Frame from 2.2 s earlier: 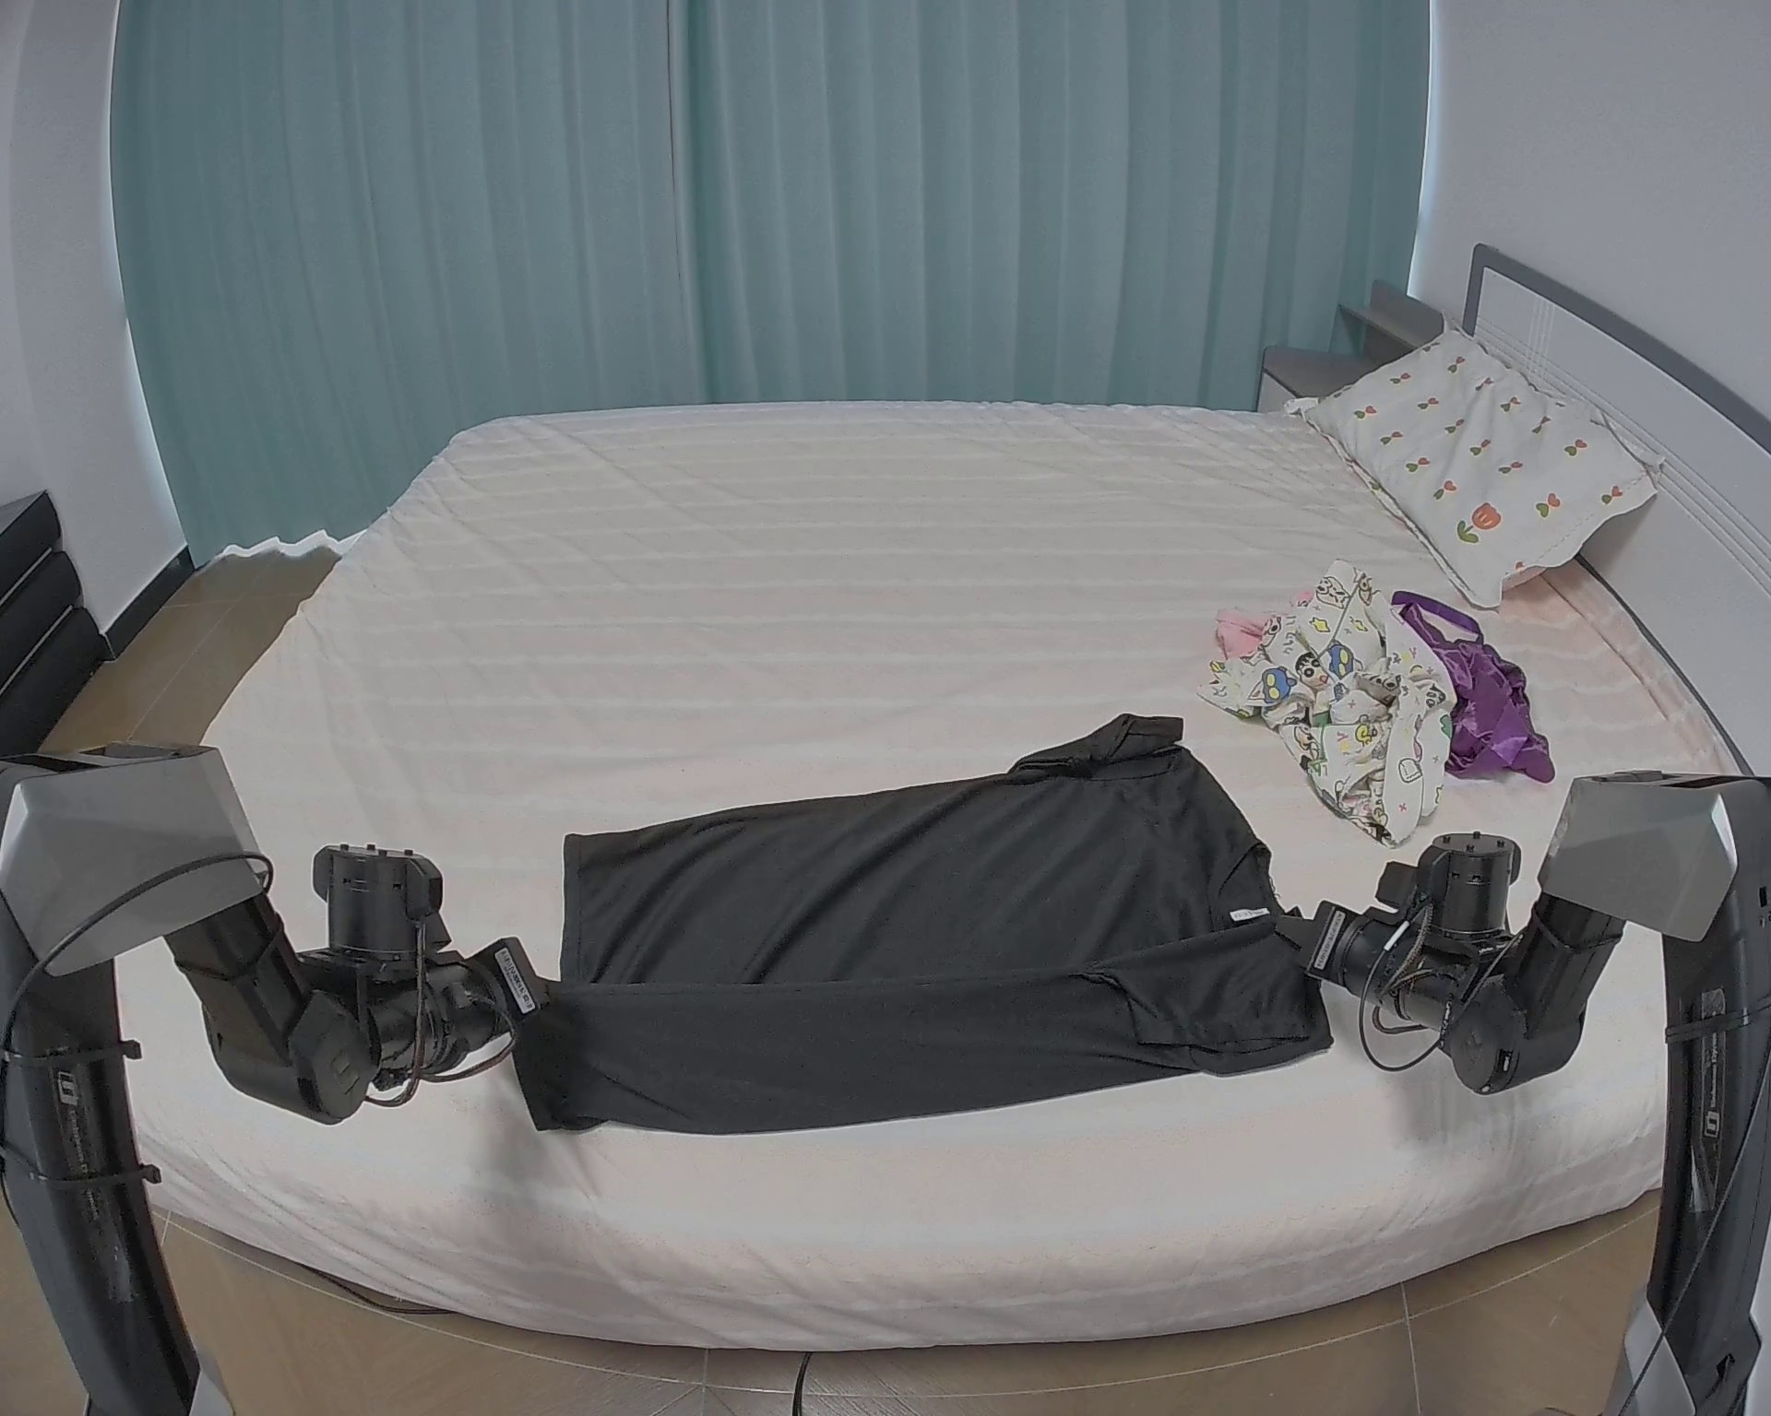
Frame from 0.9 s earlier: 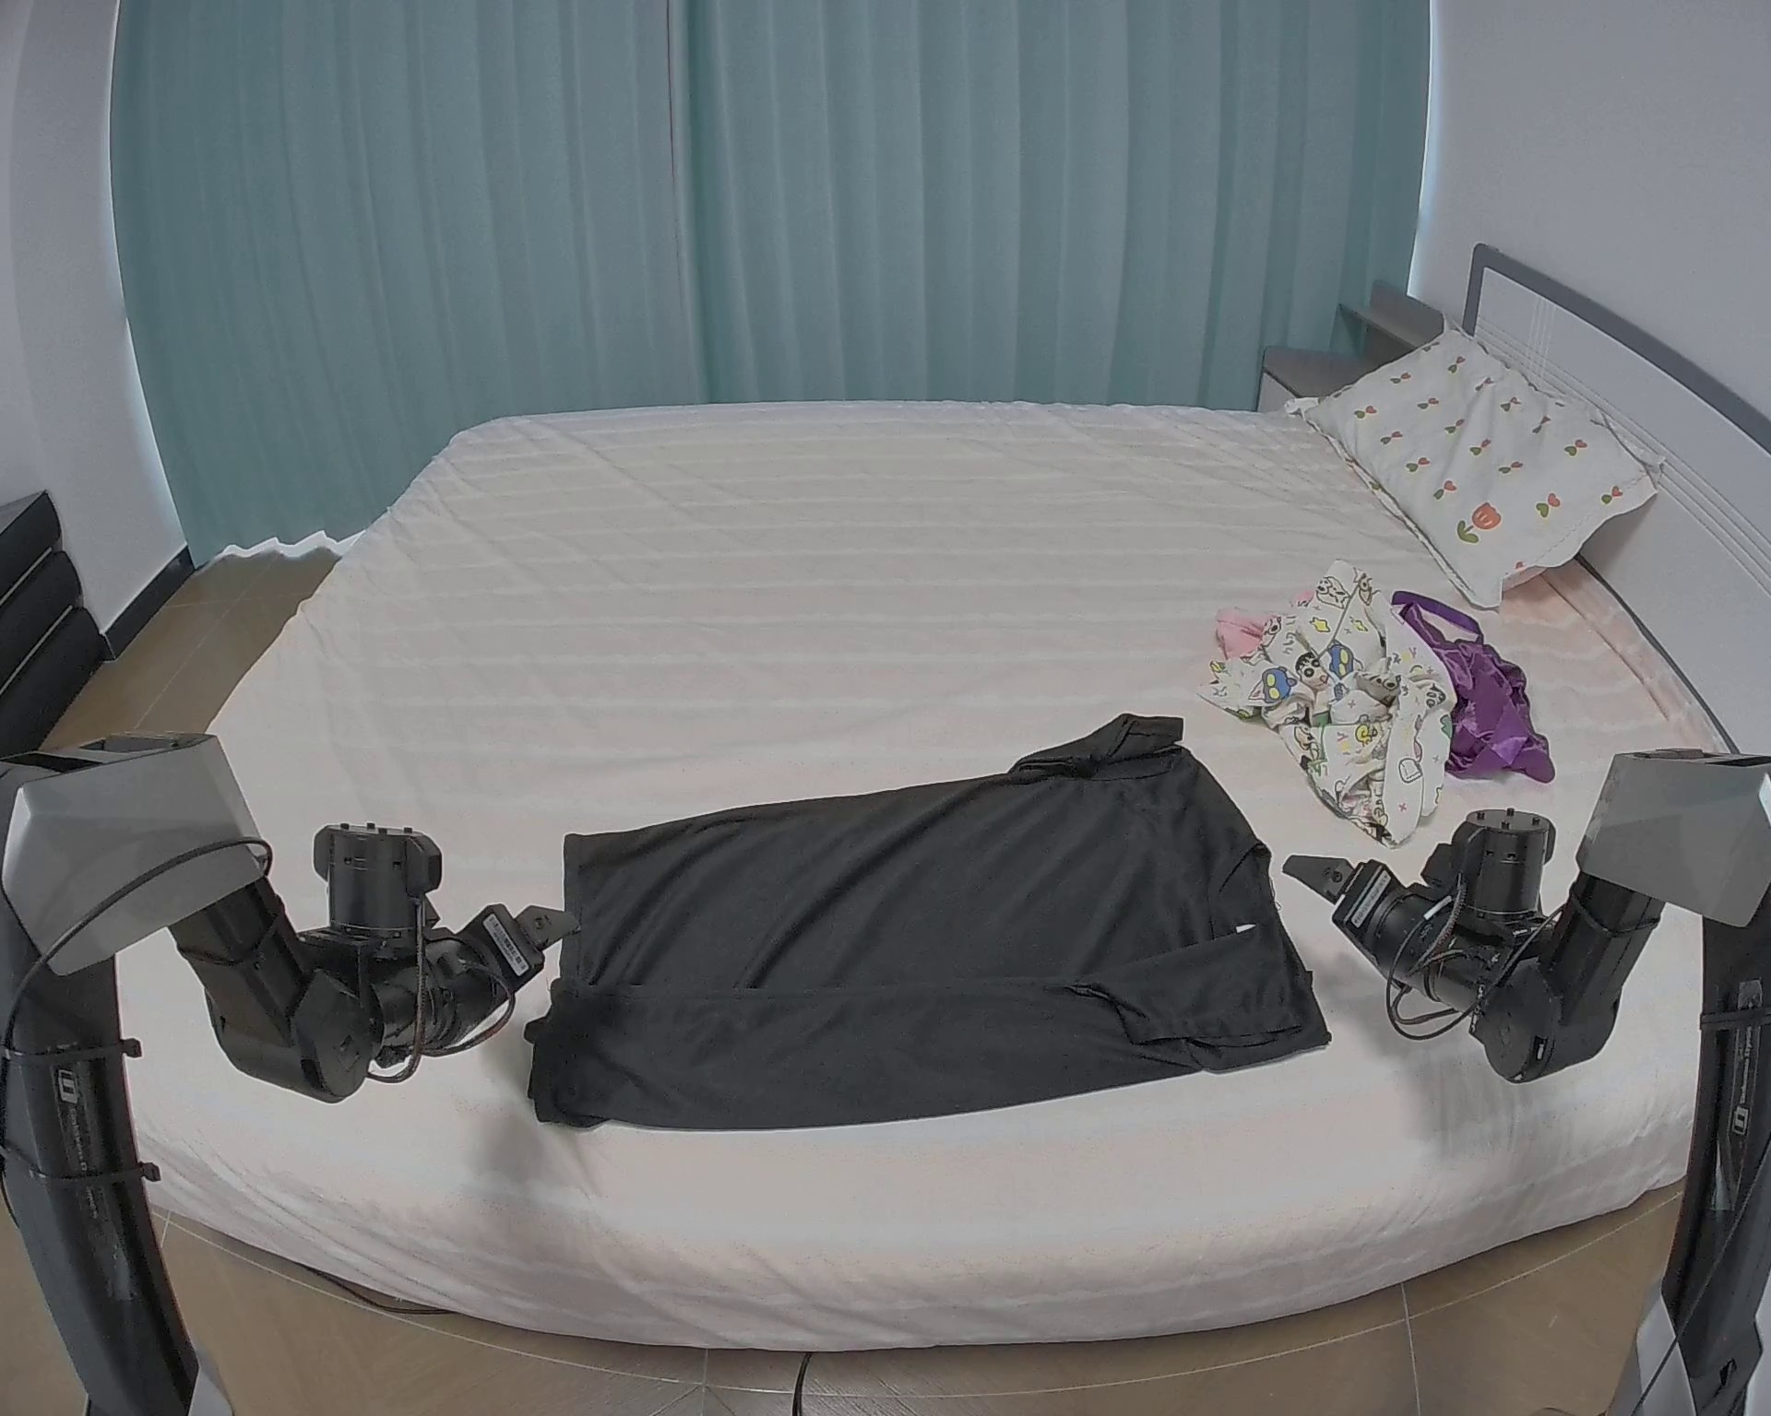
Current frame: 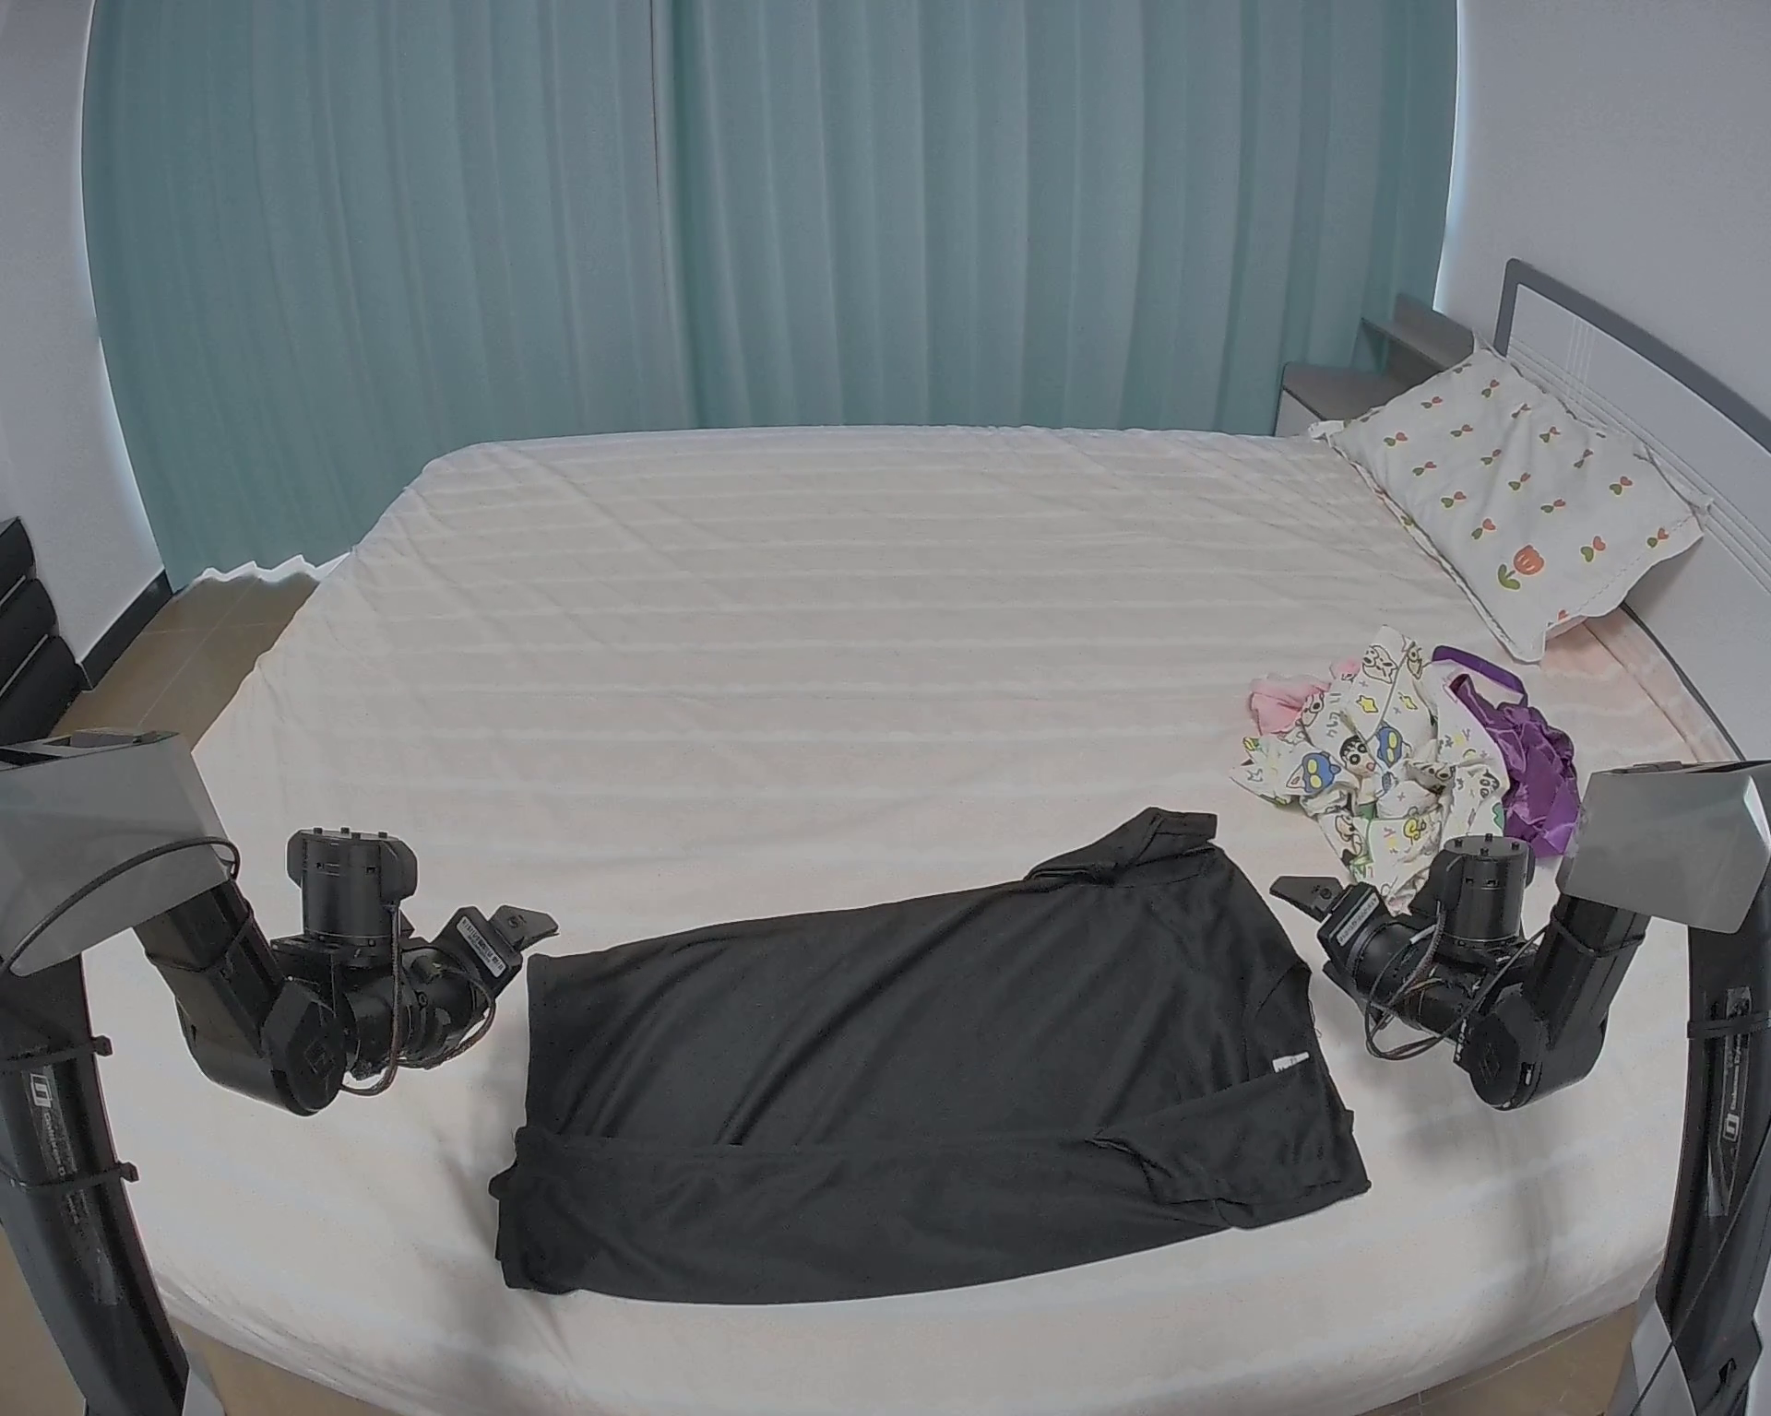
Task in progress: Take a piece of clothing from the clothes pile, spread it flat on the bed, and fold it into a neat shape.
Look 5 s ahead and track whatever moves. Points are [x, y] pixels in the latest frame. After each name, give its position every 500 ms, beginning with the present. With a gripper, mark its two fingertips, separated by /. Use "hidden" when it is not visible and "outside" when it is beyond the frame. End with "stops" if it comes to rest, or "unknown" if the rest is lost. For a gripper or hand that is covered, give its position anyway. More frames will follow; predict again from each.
black T-shirt: [941, 1087] [941, 1112] [902, 1115] [902, 1115] [902, 1115] [902, 1115] [902, 1115] [902, 1115] [896, 1111] [889, 1107] [883, 1103]
robot's left gripper: [478, 1011]/[549, 927] [484, 1019]/[555, 935] [485, 1002]/[558, 920] [462, 991]/[550, 941] [496, 990]/[547, 960] [511, 963]/[515, 960] [509, 969]/[513, 965] [509, 969]/[512, 965] [505, 964]/[509, 960] [465, 919]/[469, 915] [445, 906]/[448, 902]
robot's right gripper: [1279, 885]/[1328, 964] [1279, 886]/[1327, 964] [1279, 887]/[1328, 964] [1273, 896]/[1326, 970] [1258, 893]/[1317, 959] [1200, 875]/[1281, 900] [1154, 872]/[1235, 884] [1146, 885]/[1206, 892] [1200, 882]/[1204, 883] [1207, 871]/[1212, 872] [1200, 901]/[1205, 901]

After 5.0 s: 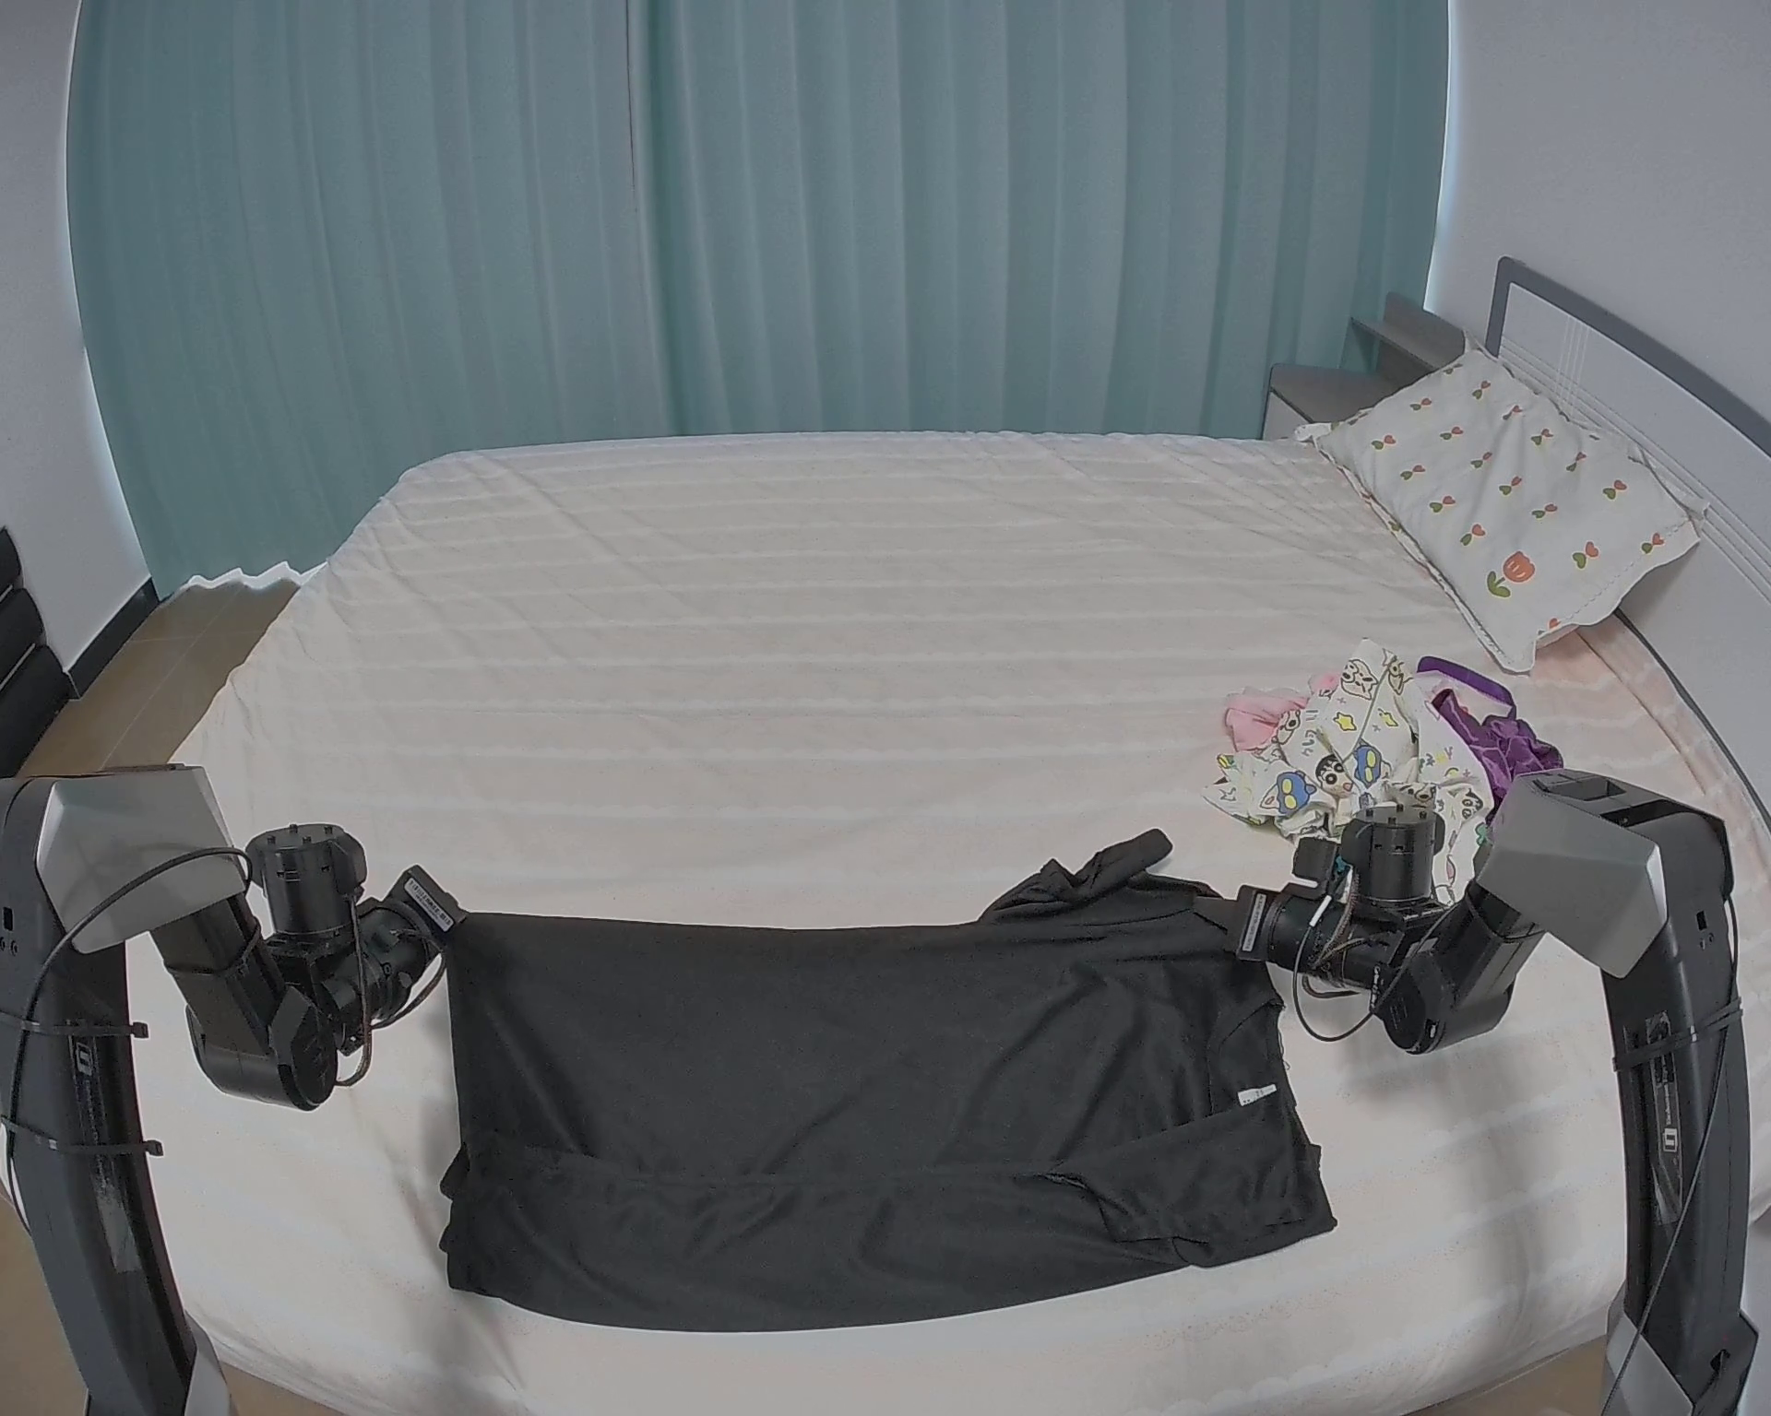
black T-shirt: [883, 1103] [879, 1097] [875, 1091] [872, 1084] [879, 1113] [883, 1142] stops
robot's left gripper: [445, 906]/[448, 902] [428, 898]/[432, 894] [413, 882]/[416, 878] [422, 880]/[425, 876] [411, 914]/[415, 910] [423, 1001]/[427, 998] [404, 1074]/[467, 1031] [359, 1012]/[404, 920] [421, 1001]/[452, 897] [426, 1014]/[458, 910] [427, 1023]/[460, 920]
robot's right gripper: [1200, 901]/[1205, 901] [1207, 861]/[1211, 863] [1208, 842]/[1212, 844] [1228, 868]/[1232, 870] [1249, 913]/[1253, 914] [1261, 1005]/[1265, 1006] [1227, 1059]/[1296, 1068] [1225, 979]/[1296, 1000] [1175, 980]/[1250, 1004] [1205, 1011]/[1214, 1013] [1244, 1064]/[1247, 1065]

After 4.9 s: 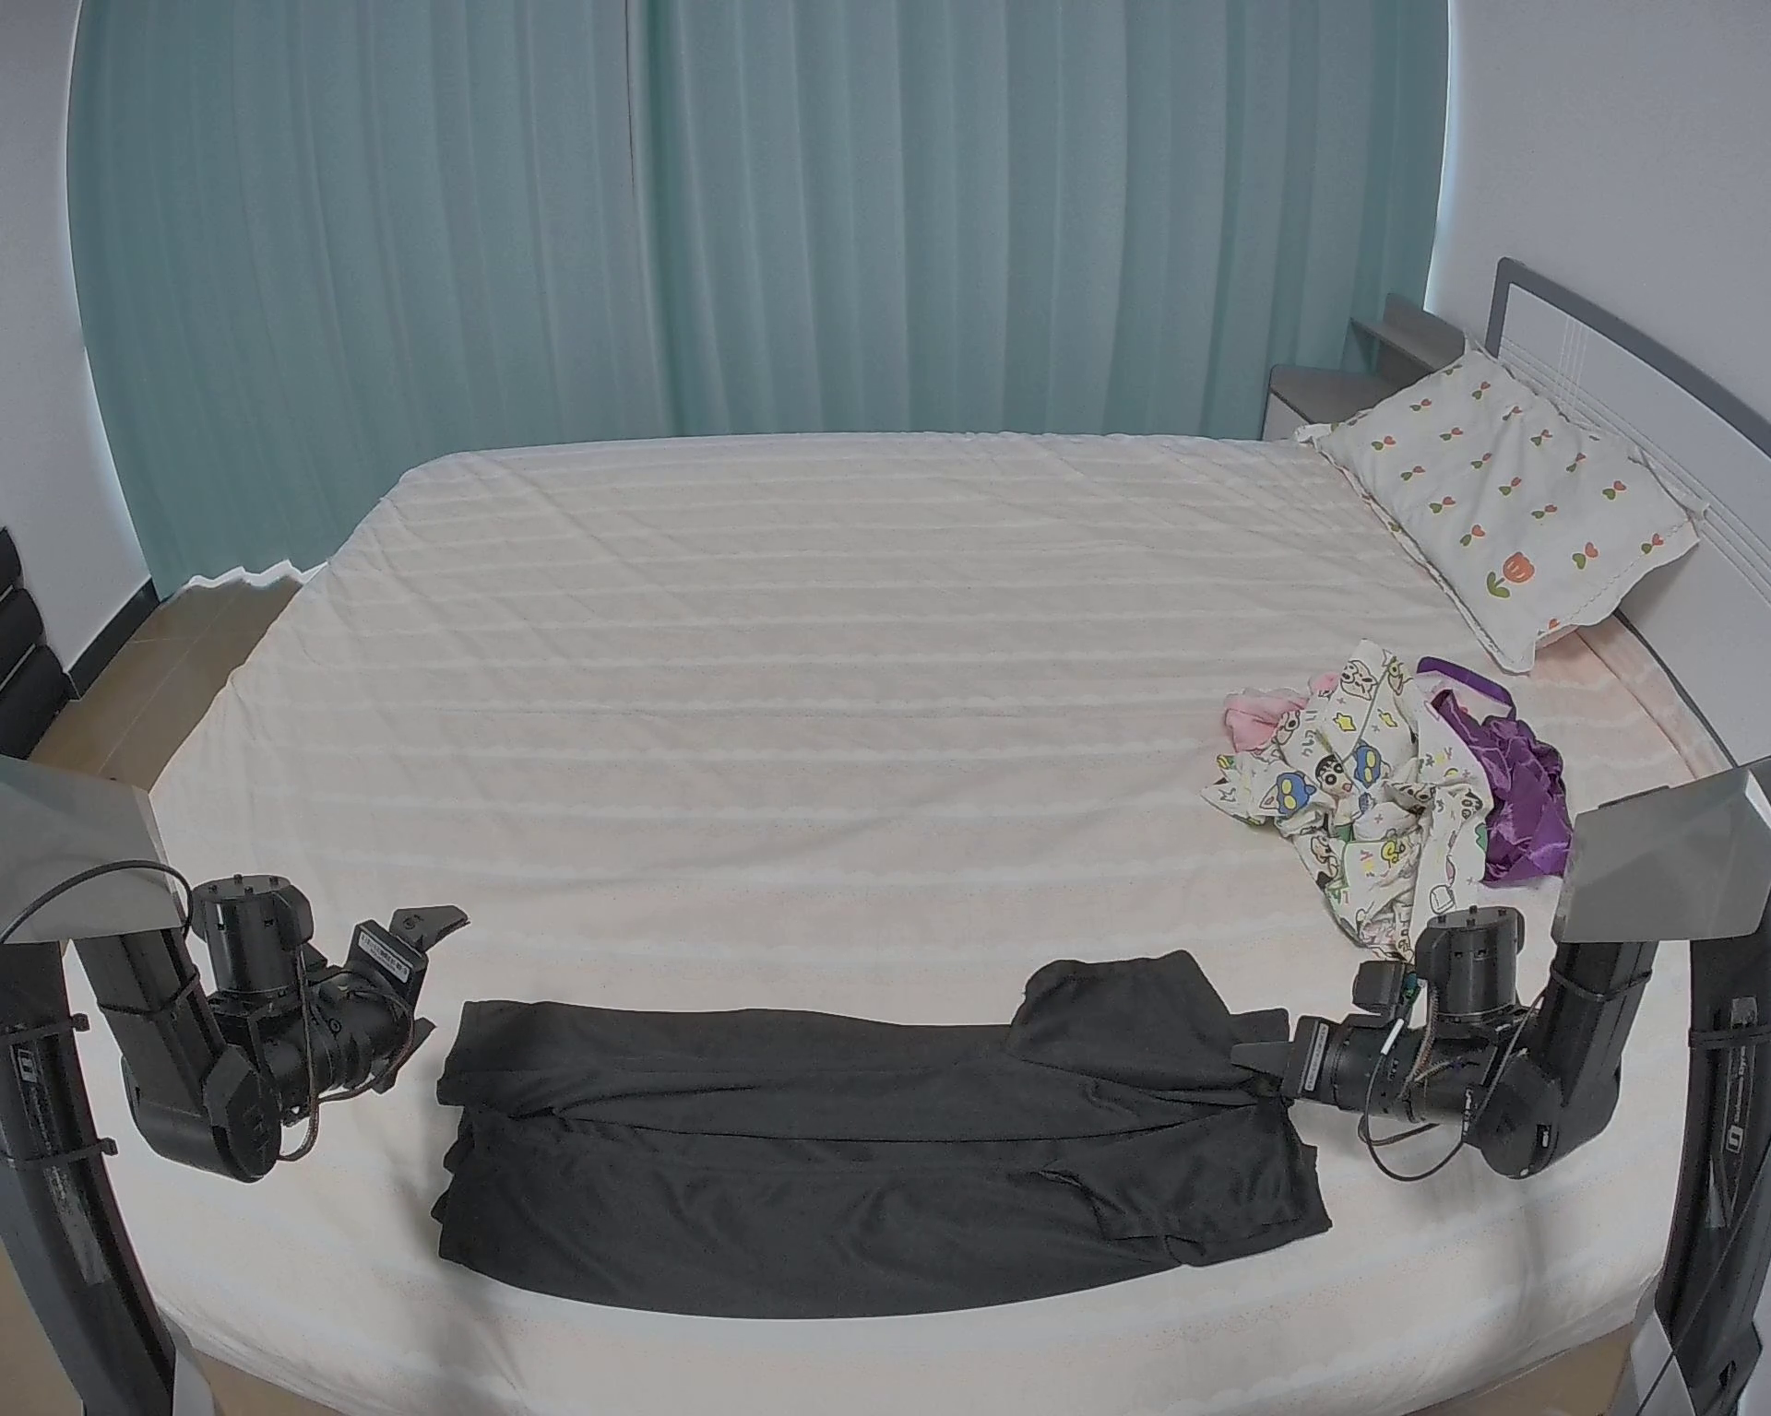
robot's left gripper: [426, 1021]/[459, 918] [430, 1033]/[468, 934] [413, 1022]/[462, 930] [429, 1009]/[499, 935] [458, 1029]/[534, 967] [490, 1007]/[495, 1003] [478, 995]/[482, 992] [454, 991]/[458, 987] [464, 1014]/[468, 1010] [430, 1024]/[495, 946] [448, 1059]/[502, 967]
robot's right gripper: [1237, 1049]/[1240, 1050] [1259, 1117]/[1263, 1117] [1228, 1085]/[1300, 1090] [1234, 1017]/[1303, 1043] [1233, 1014]/[1298, 1047] [1228, 1014]/[1295, 1048] [1250, 1011]/[1258, 1015] [1256, 969]/[1260, 971] [1252, 978]/[1267, 986] [1239, 960]/[1302, 1003] [1172, 985]/[1244, 1021]

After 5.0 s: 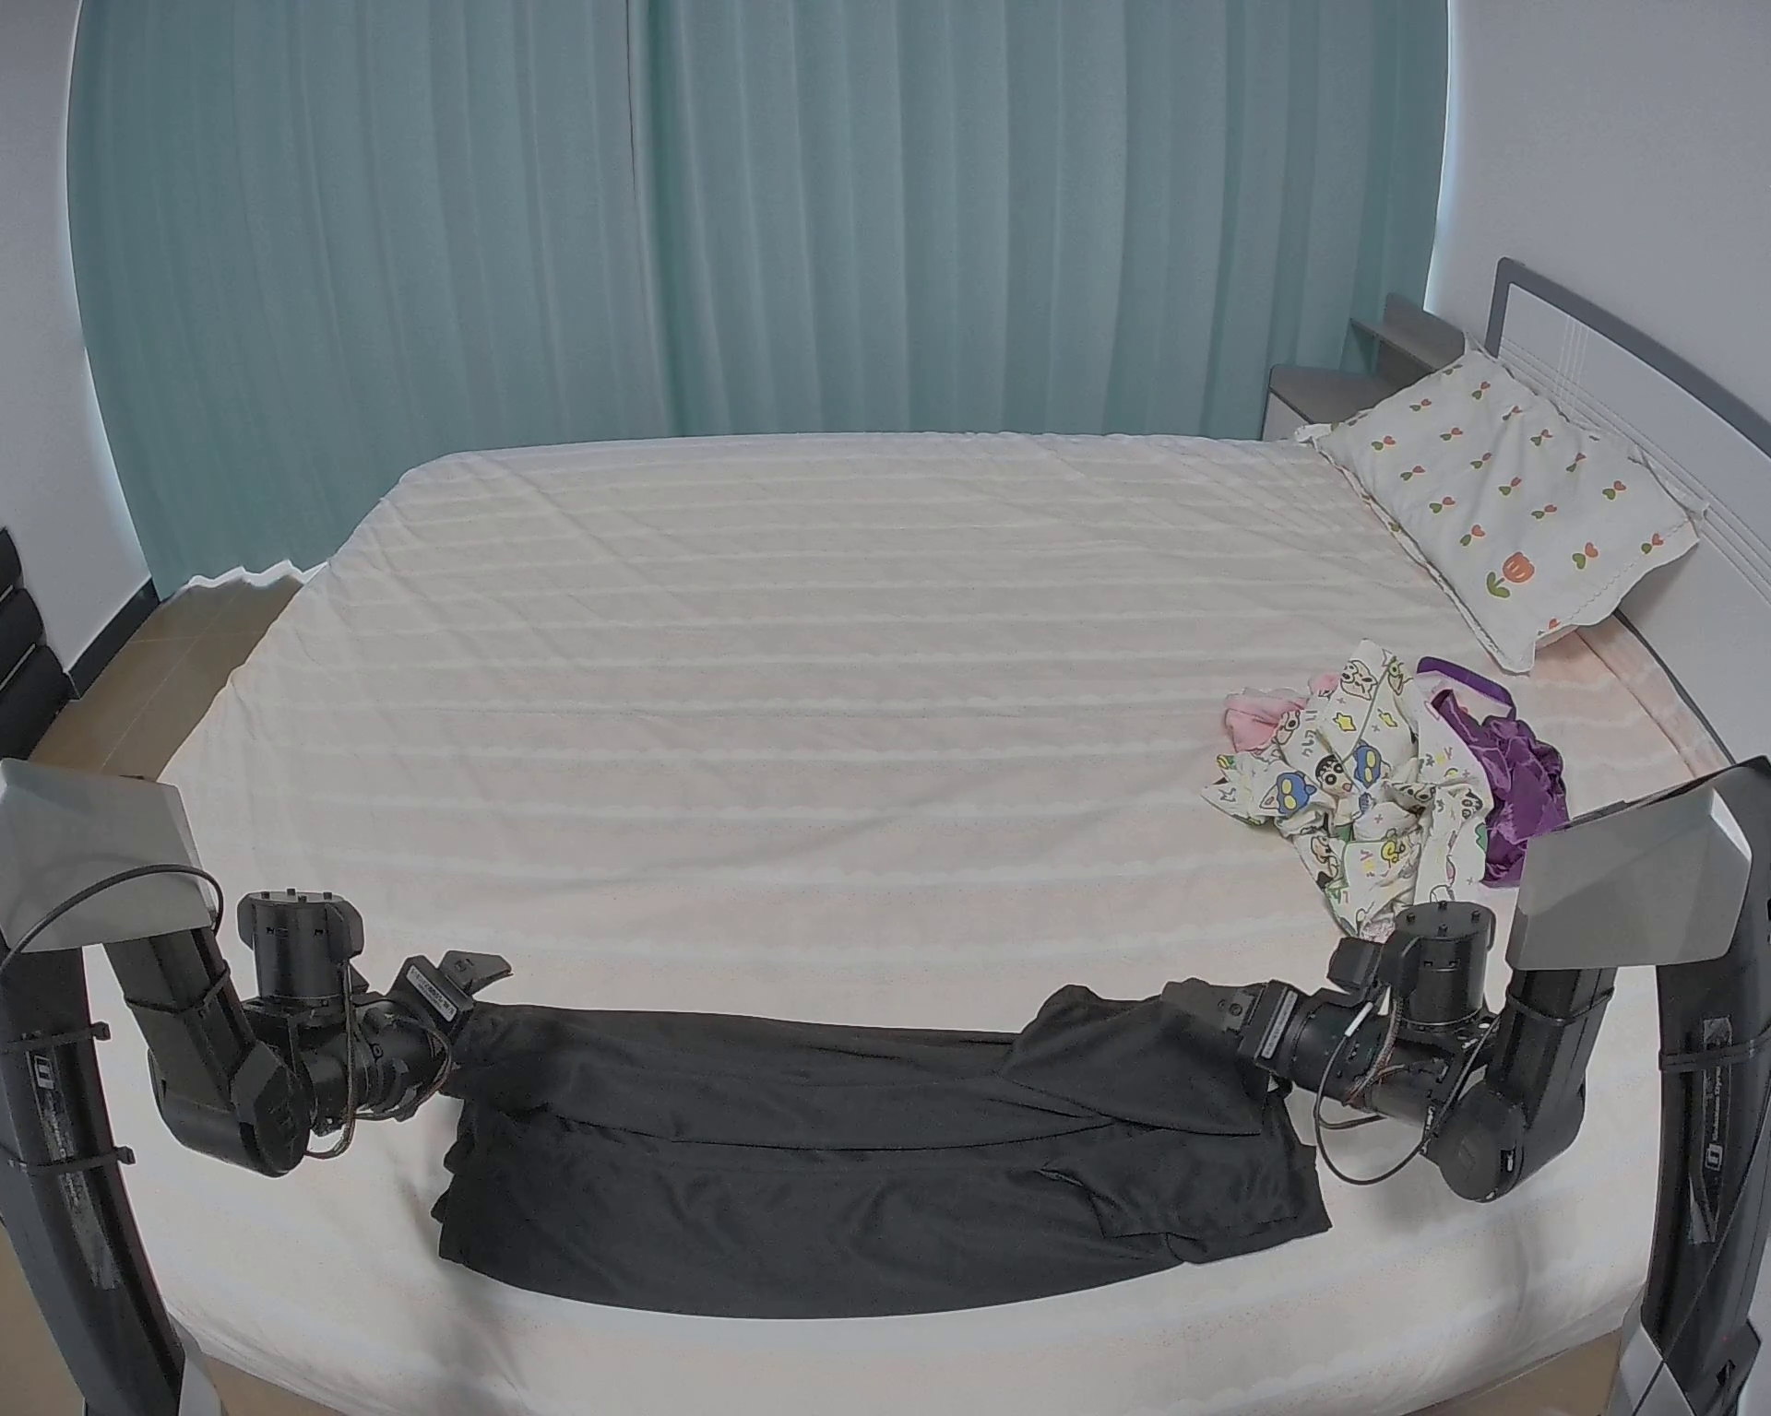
black T-shirt: [877, 1153] [877, 1153] [877, 1153] [877, 1153] [880, 1081] [880, 1043] stops
robot's right gripper: [1172, 985]/[1244, 1021] [1093, 1017]/[1188, 1047] [1071, 1027]/[1161, 1085] [1076, 1041]/[1168, 1102] [1076, 1032]/[1168, 1093] [1063, 954]/[1150, 1022] [1077, 950]/[1159, 1020] [1130, 1013]/[1135, 1017] [1120, 979]/[1163, 1017] [1154, 898]/[1236, 957] [1137, 920]/[1222, 963]

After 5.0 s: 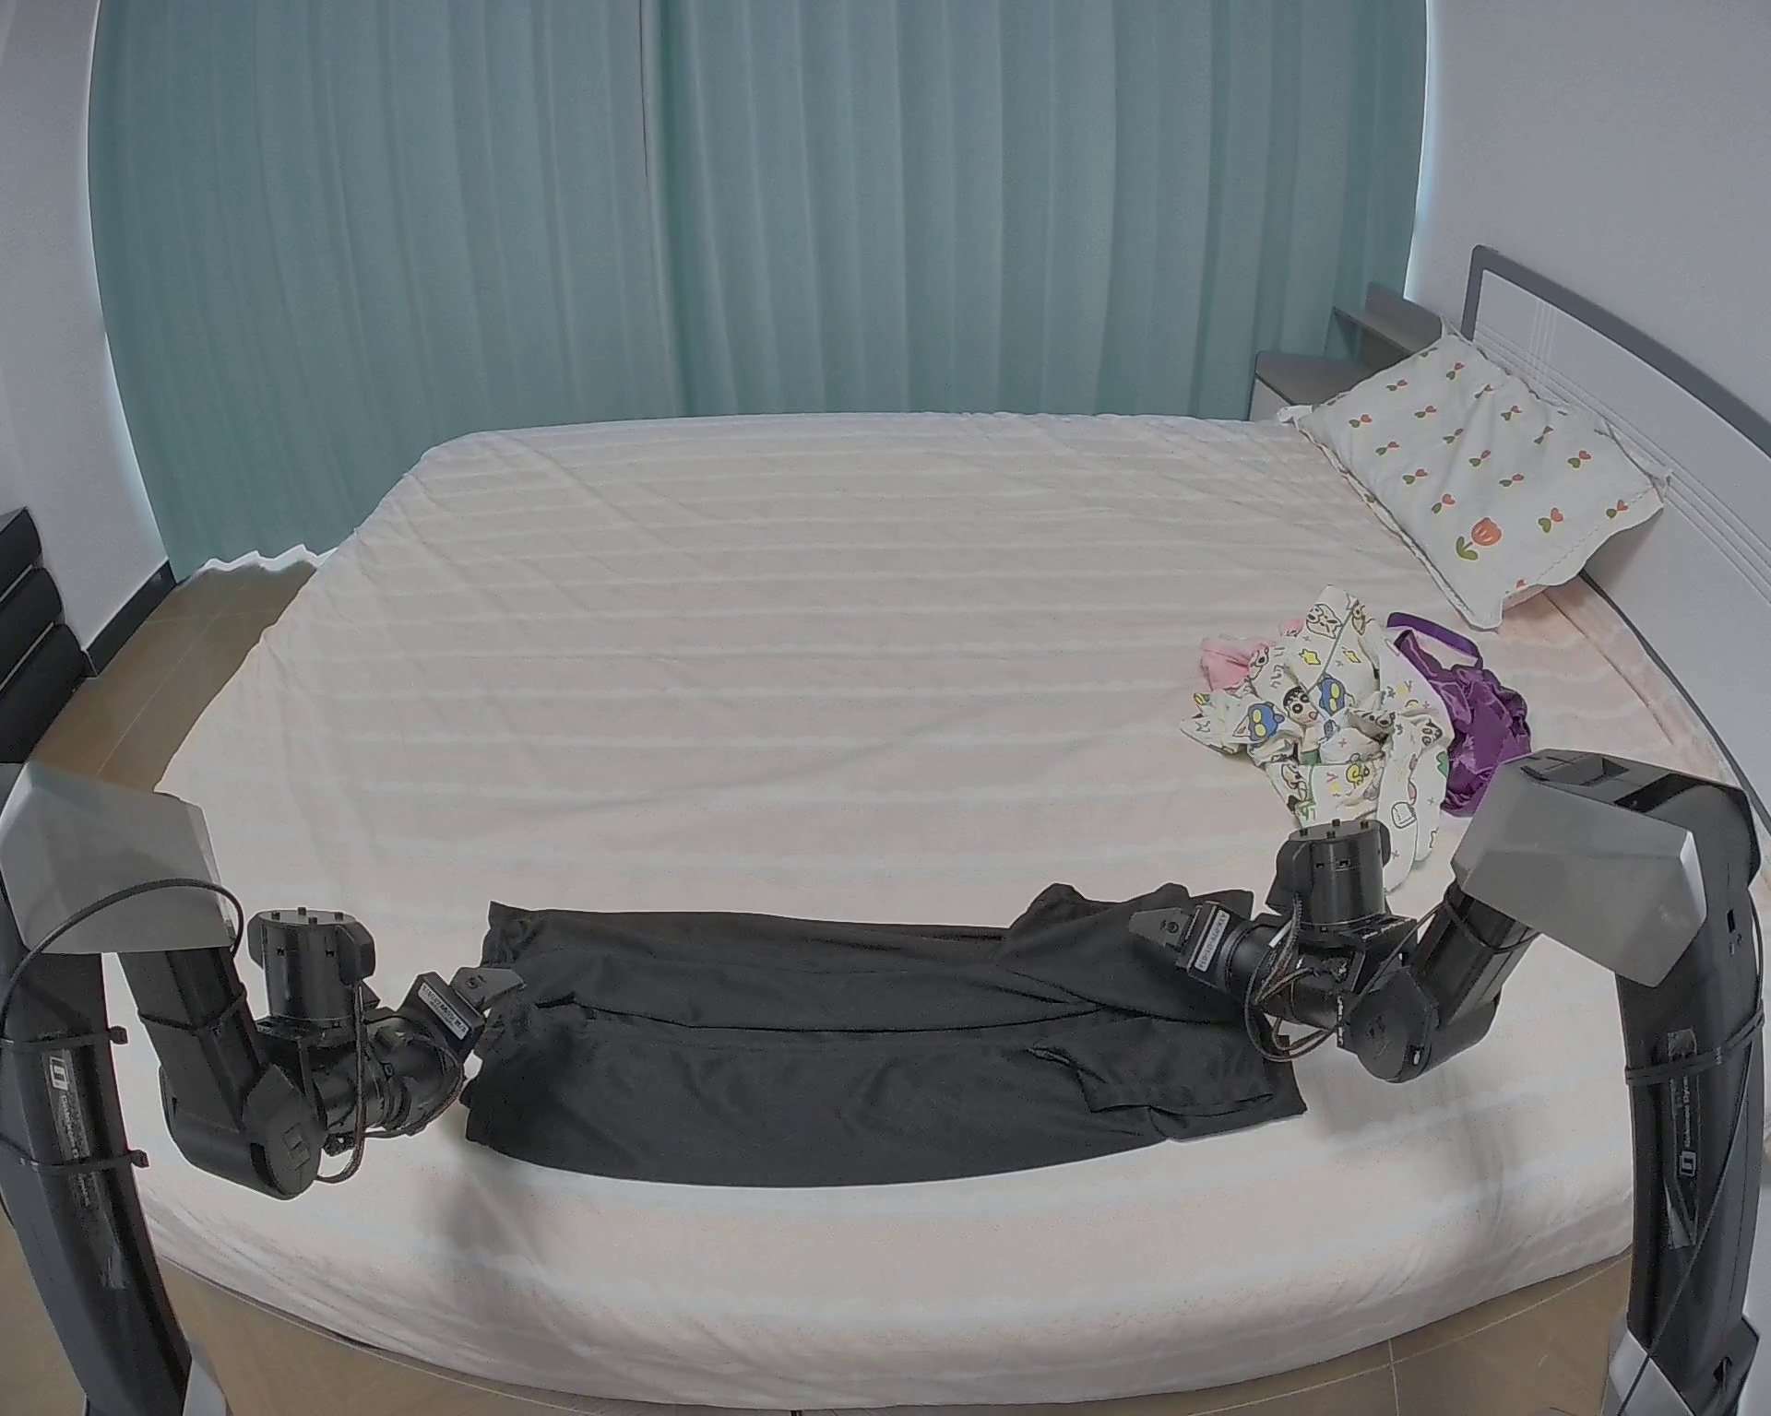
black T-shirt: [880, 1040] [881, 1040] [883, 1040] [883, 1040] [882, 1052] [881, 1110] [880, 1147] stops
robot's left gripper: [459, 1072]/[514, 982] [459, 1072]/[514, 982] [459, 1070]/[514, 980] [452, 996]/[508, 903] [463, 965]/[520, 872] [471, 969]/[531, 880] [473, 1010]/[550, 942] [495, 998]/[501, 993] [491, 998]/[495, 994] [486, 999]/[490, 995] [474, 1000]/[478, 995]
robot's right gripper: [1137, 920]/[1222, 963] [1208, 981]/[1213, 983] [1222, 995]/[1237, 1001] [1201, 939]/[1282, 976] [1222, 908]/[1287, 977] [1236, 906]/[1299, 976] [1232, 918]/[1295, 987] [1227, 923]/[1294, 988] [1224, 958]/[1285, 1003] [1258, 962]/[1262, 965] [1276, 961]/[1280, 965]

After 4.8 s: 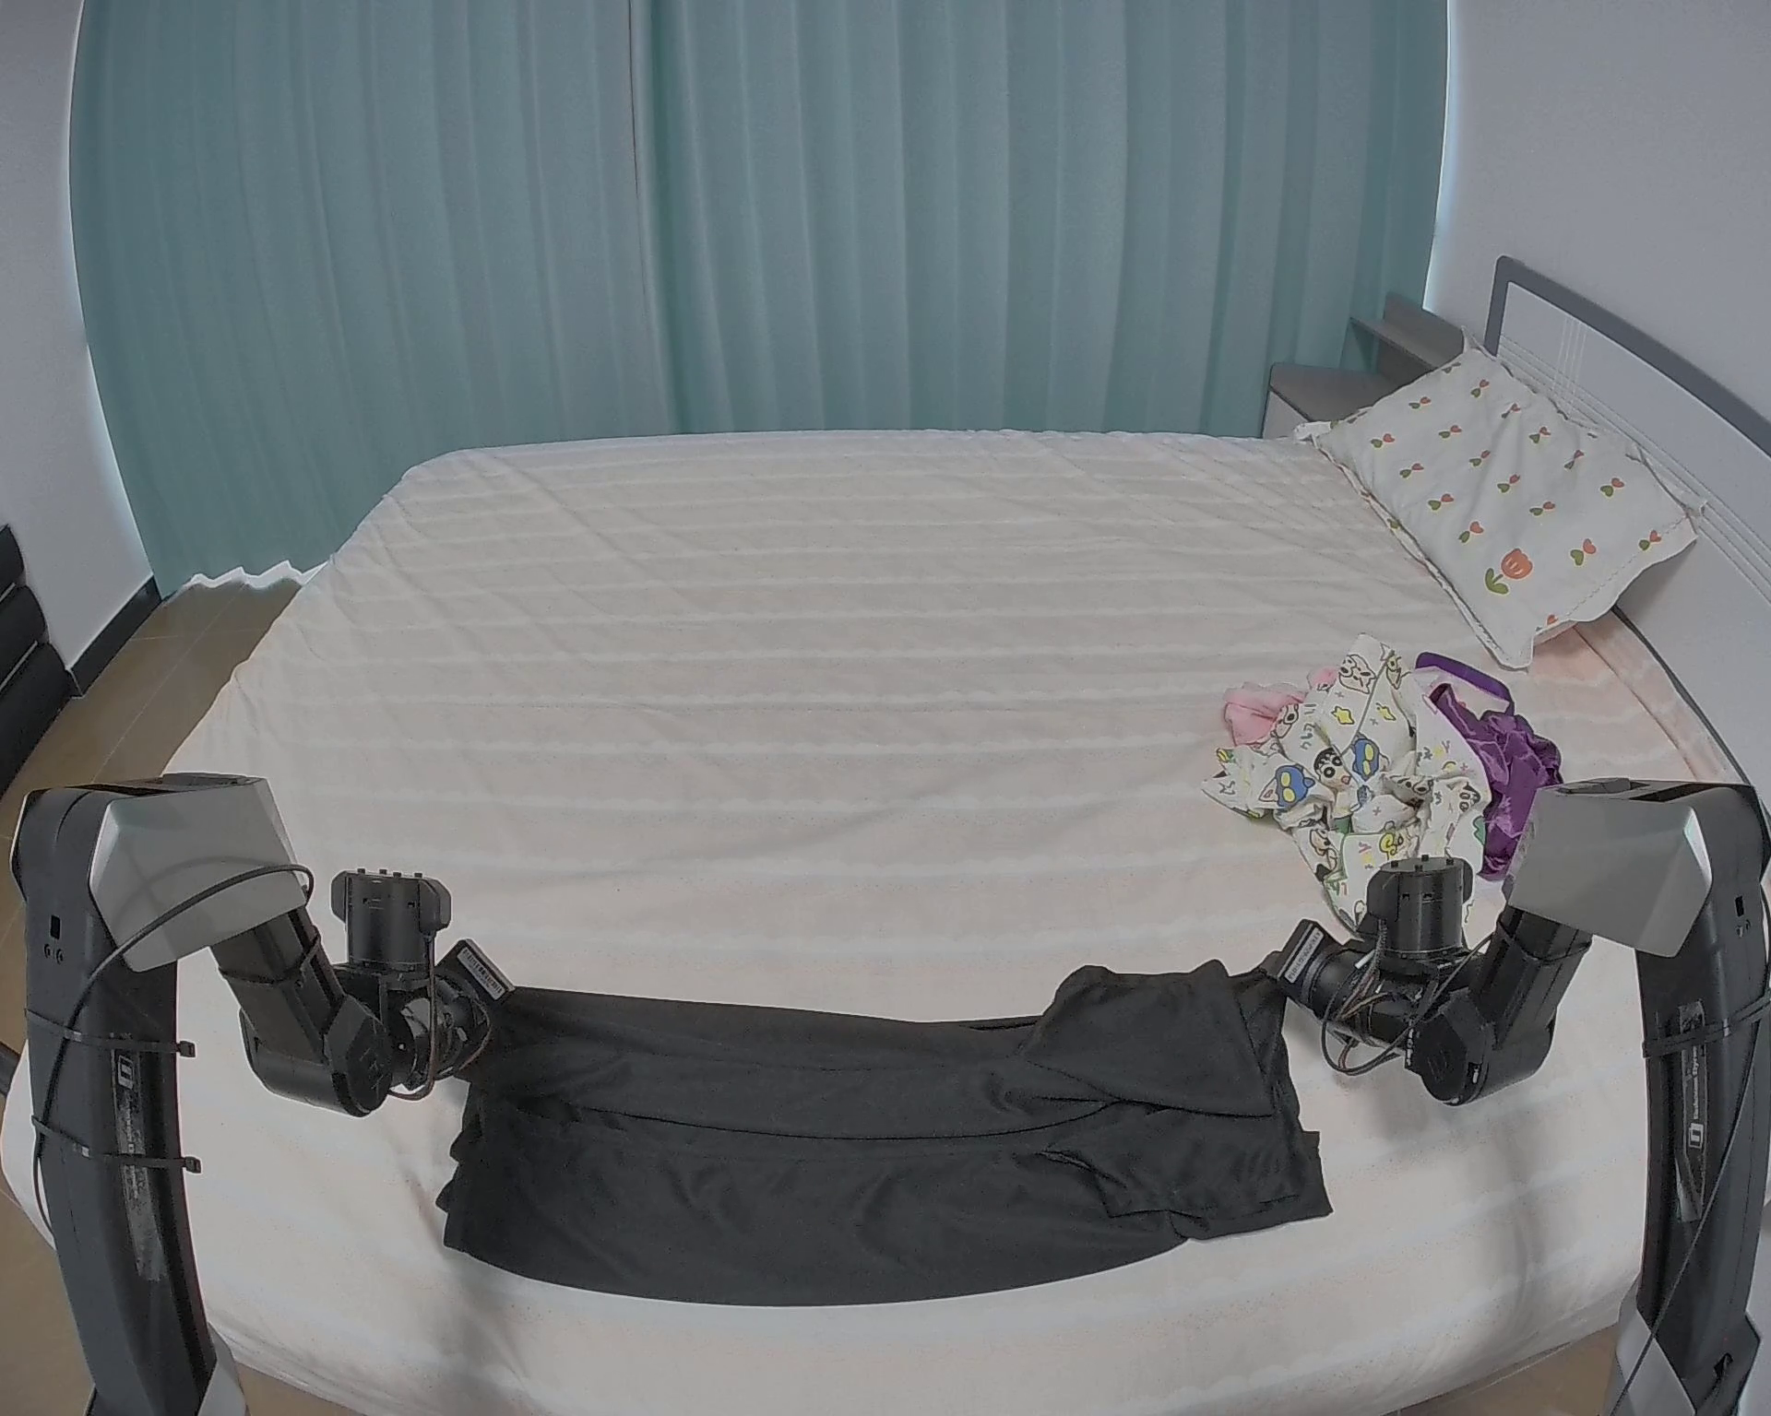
black T-shirt: [883, 1139] [883, 1139] [883, 1139] [905, 1112] [935, 1090] [935, 1090] [935, 1034] stops
robot's left gripper: [474, 998]/[478, 994] [472, 1006]/[483, 994] [431, 1023]/[501, 945] [445, 1063]/[518, 984] [448, 1111]/[530, 1042] [459, 1124]/[543, 1057] [464, 1128]/[548, 1061] [473, 1118]/[552, 1045] stops
robot's right gripper: [1273, 959]/[1277, 963] [1270, 957]/[1280, 967] [1259, 926]/[1324, 987] [1260, 929]/[1326, 990] [1253, 937]/[1319, 998] [1253, 946]/[1320, 1006] [1238, 937]/[1302, 1004] [1228, 915]/[1292, 988] [1220, 895]/[1283, 968] [1165, 919]/[1232, 987] [1241, 922]/[1302, 988]

